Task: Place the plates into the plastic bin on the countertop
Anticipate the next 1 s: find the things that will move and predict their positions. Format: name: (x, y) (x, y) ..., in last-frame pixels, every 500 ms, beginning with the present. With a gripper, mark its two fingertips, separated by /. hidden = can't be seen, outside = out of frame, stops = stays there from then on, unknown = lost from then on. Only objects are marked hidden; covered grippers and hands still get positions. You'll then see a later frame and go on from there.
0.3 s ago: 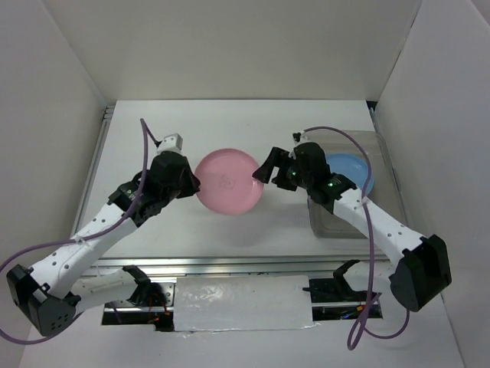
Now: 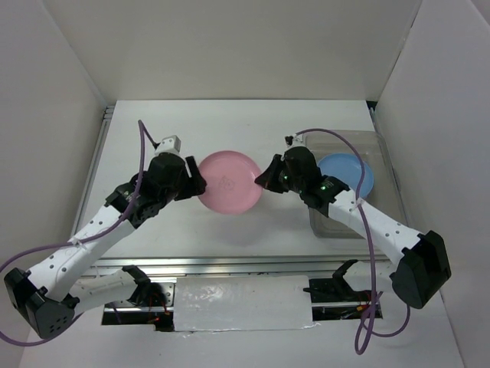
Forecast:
pink plate: (229, 182) (321, 158) (341, 176)
robot's left gripper: (187, 186)/(206, 182) (155, 193)/(181, 185) (150, 204)/(177, 199)
robot's right gripper: (258, 179)/(258, 180) (357, 181)/(357, 181) (358, 175)/(368, 199)

